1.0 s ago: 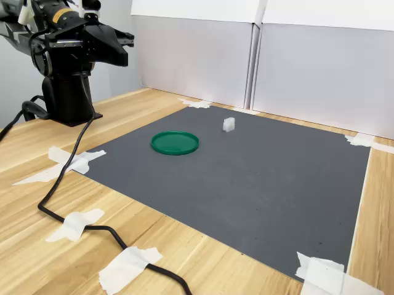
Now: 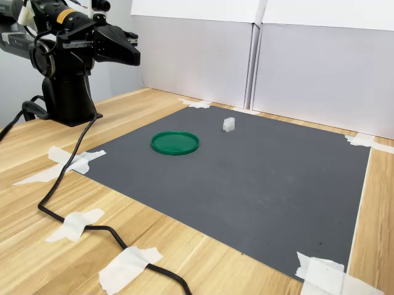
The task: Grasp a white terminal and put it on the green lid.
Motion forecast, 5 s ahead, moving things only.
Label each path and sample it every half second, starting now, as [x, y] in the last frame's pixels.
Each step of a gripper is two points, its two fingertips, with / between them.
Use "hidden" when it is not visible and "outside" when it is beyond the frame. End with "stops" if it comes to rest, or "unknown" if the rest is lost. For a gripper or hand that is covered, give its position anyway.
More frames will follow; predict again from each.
black robot gripper: [138, 59]/[140, 58] [142, 63]/[149, 60] [146, 68]/[158, 61] [150, 72]/[167, 63] [193, 68]/[203, 59] [218, 104]/[225, 92] [222, 127]/[228, 113] [223, 132]/[228, 119] [223, 120]/[230, 107] [223, 111]/[228, 102] [226, 116]/[228, 110]

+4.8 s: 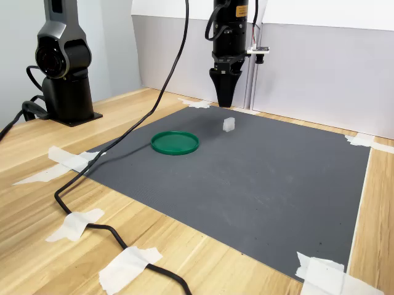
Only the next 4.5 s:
white terminal block: [229, 125] [229, 125] [229, 125] [220, 107] [175, 118] [167, 126] [169, 132] [171, 136] stops
black robot gripper: [225, 107]/[227, 102] [227, 129]/[230, 123] [228, 130]/[230, 125] [219, 111]/[221, 108] [173, 122]/[178, 118] [167, 119]/[173, 115] [172, 110]/[179, 105] [161, 79]/[166, 74] [138, 51]/[141, 47] [135, 69]/[137, 66]

